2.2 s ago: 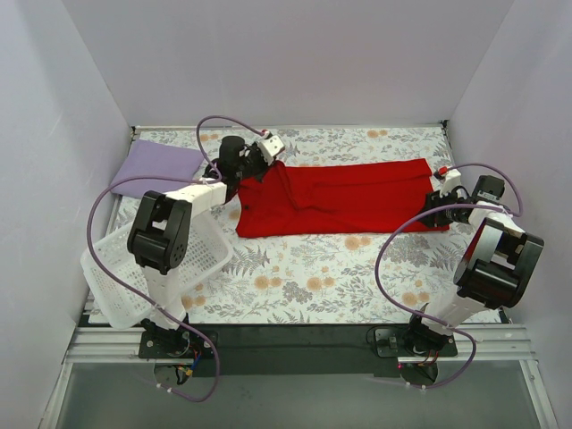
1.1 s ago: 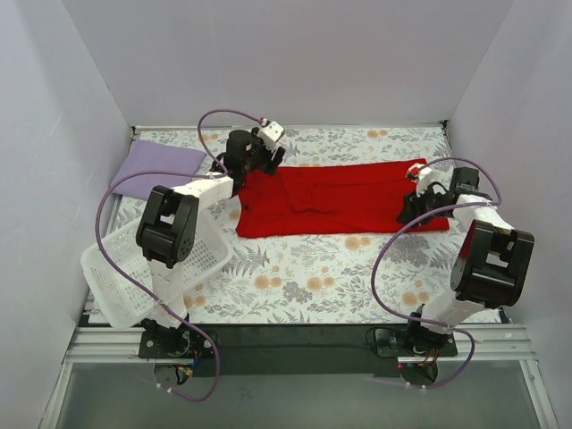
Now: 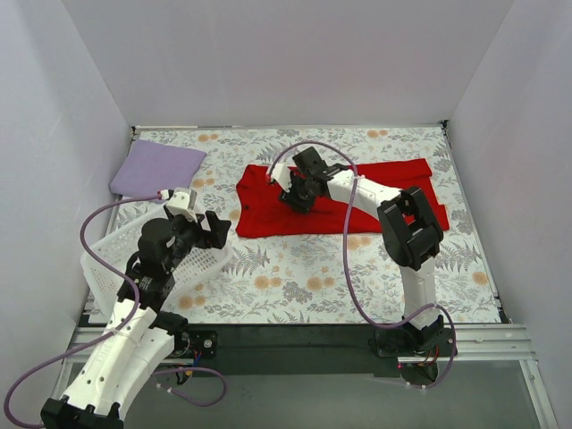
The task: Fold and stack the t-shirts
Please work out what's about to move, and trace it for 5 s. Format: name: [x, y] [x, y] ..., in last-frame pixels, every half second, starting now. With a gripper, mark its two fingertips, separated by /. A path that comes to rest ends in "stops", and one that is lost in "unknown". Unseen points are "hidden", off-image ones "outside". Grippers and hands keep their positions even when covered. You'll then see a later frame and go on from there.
robot's left gripper: [204, 215]/[230, 221] [203, 214]/[229, 219] [203, 214]/[229, 219] [206, 214]/[232, 219] [249, 229]/[264, 221] [265, 239]/[281, 226] [257, 242]/[275, 229] [247, 246]/[261, 234] [245, 234]/[257, 223] [242, 236]/[253, 227] [239, 238]/[251, 230]
robot's right gripper: [295, 211]/[299, 198] [298, 205]/[299, 204] [313, 184]/[313, 184] [319, 192]/[334, 174] [339, 232]/[344, 208] [357, 245]/[365, 223] stops

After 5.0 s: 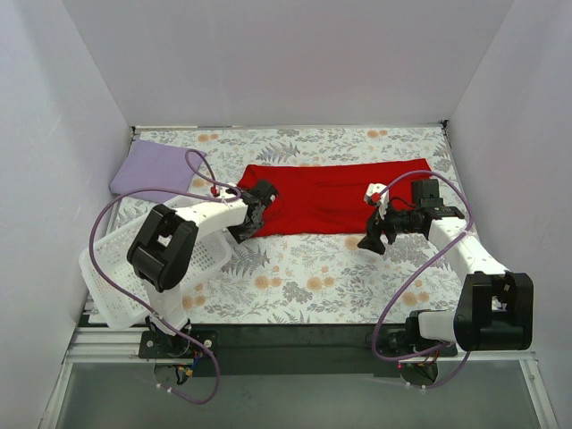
red t-shirt: [336, 198] [332, 198] [330, 198] [330, 198] [330, 198] [334, 202] [346, 218] [348, 220] [349, 221] [347, 216] [349, 204]
robot's left gripper: [239, 238]/[250, 230] [237, 230]/[239, 229] [232, 215]/[242, 211] [240, 184]/[257, 178] [227, 205]/[245, 199] [229, 212]/[247, 206] [244, 211]/[261, 205] [234, 215]/[252, 207] [231, 230]/[248, 220] [236, 233]/[251, 222] [249, 229]/[263, 216]
robot's right gripper: [357, 245]/[366, 223] [358, 245]/[366, 224] [375, 247]/[381, 223] [382, 246]/[387, 226] [384, 235]/[386, 227] [392, 239]/[392, 239] [399, 271]/[400, 250] [336, 186]/[343, 173] [308, 182]/[318, 177] [313, 176]/[313, 176] [336, 151]/[352, 148]

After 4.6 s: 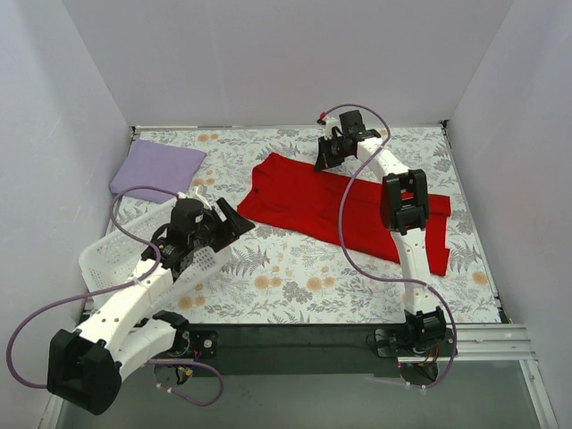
red t-shirt: [346, 214] [349, 200] [351, 201] [345, 199] [330, 194] [327, 197] [322, 210] [318, 218] stops
robot's left gripper: [239, 236]/[254, 225] [252, 224]/[266, 210] [260, 196]/[266, 189] [252, 181]/[253, 180] [231, 172]/[243, 165] [211, 169]/[233, 160] [229, 206]/[246, 202] [252, 220]/[266, 222] [321, 297]/[332, 319] [338, 294]/[347, 316] [343, 300]/[344, 304]
robot's right gripper: [316, 169]/[316, 169] [342, 162]/[361, 156] [363, 208]/[380, 187] [373, 254]/[378, 225] [360, 266]/[362, 239] [363, 255]/[363, 253] [328, 286]/[328, 284] [332, 254]/[331, 228] [404, 262]/[406, 239] [399, 293]/[396, 271] [400, 289]/[396, 268]

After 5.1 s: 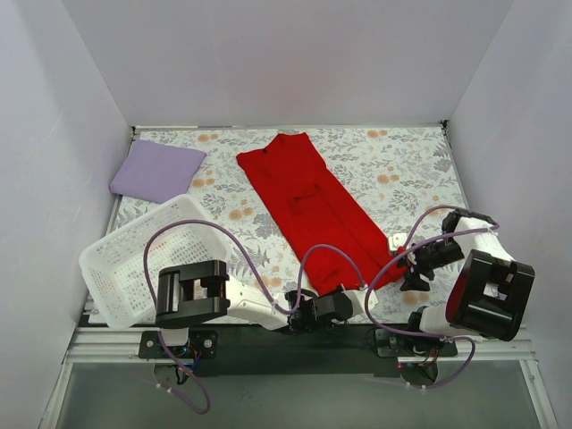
red t-shirt: [316, 215] [316, 215] [316, 216] [313, 215] [310, 206] [307, 196] [305, 193] stops
robot's left gripper: [342, 300]/[344, 303] [340, 299]/[342, 301] [341, 301]/[342, 304] [337, 303]/[339, 306] [322, 272]/[323, 274] [293, 214]/[295, 215] [284, 208]/[286, 209] [285, 206]/[286, 207] [283, 202]/[286, 205] [263, 176]/[283, 183] [281, 235]/[300, 239]
robot's right gripper: [400, 290]/[397, 268] [400, 289]/[396, 269] [396, 285]/[393, 272] [391, 276]/[391, 276] [372, 240]/[372, 240] [341, 187]/[341, 187] [335, 179]/[335, 179] [334, 176]/[334, 176] [332, 176]/[334, 171] [338, 167]/[350, 154] [357, 209]/[366, 202]

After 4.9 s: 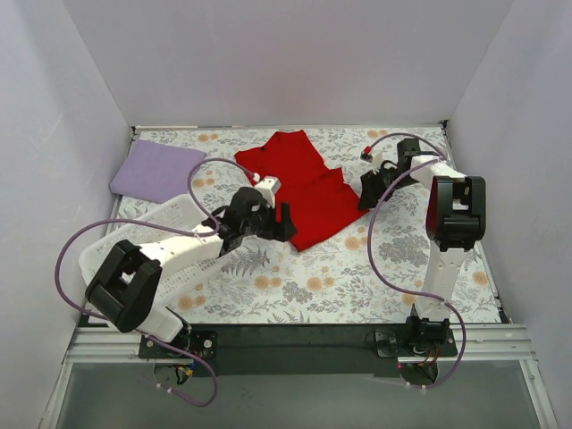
red t-shirt: [304, 189] [305, 195] [330, 214] [331, 214] [331, 217] [330, 224] [330, 231] [325, 206] [323, 190] stops
robot's left gripper: [278, 227]/[297, 231] [273, 246]/[292, 246] [298, 265]/[310, 285] [303, 266]/[308, 290] [307, 263]/[312, 279] [309, 270]/[310, 273] [309, 304]/[309, 307] [293, 196]/[294, 198] [284, 180]/[286, 182] [259, 165]/[280, 171] [268, 177]/[285, 173]
robot's right gripper: [358, 208]/[366, 201] [362, 222]/[362, 222] [396, 254]/[405, 242] [384, 273]/[378, 245] [380, 268]/[376, 253] [380, 264]/[380, 264] [382, 286]/[382, 286] [355, 174]/[355, 174] [340, 156]/[340, 156] [333, 150]/[352, 139] [352, 171]/[366, 169]

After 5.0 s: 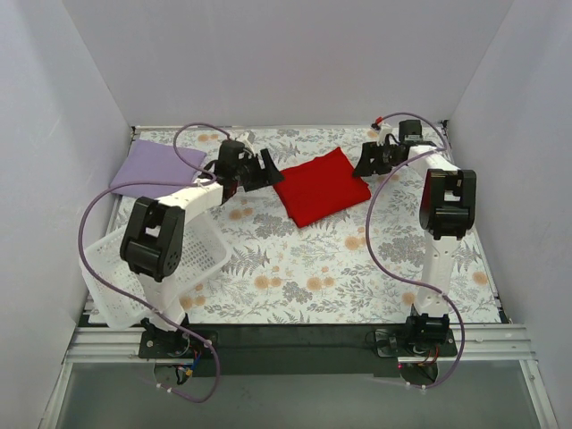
red t-shirt: [322, 188] [324, 189] [324, 191] [323, 192] [307, 191] [275, 183] [243, 175] [219, 170] [185, 161] [178, 161] [174, 165]
robot's left gripper: [268, 184]/[285, 178] [278, 198]/[295, 186] [284, 203]/[300, 192] [296, 203]/[298, 202] [274, 177]/[276, 177] [235, 164]/[238, 165] [216, 161]/[219, 162] [195, 154]/[197, 155] [165, 138]/[168, 139] [158, 136]/[161, 137] [121, 147]/[147, 150]
robot's right gripper: [352, 174]/[364, 172] [352, 187]/[361, 186] [351, 195]/[359, 194] [350, 196]/[358, 196] [356, 199]/[369, 198] [356, 199]/[369, 198] [355, 201]/[368, 200] [355, 202]/[367, 200] [354, 204]/[366, 203] stops

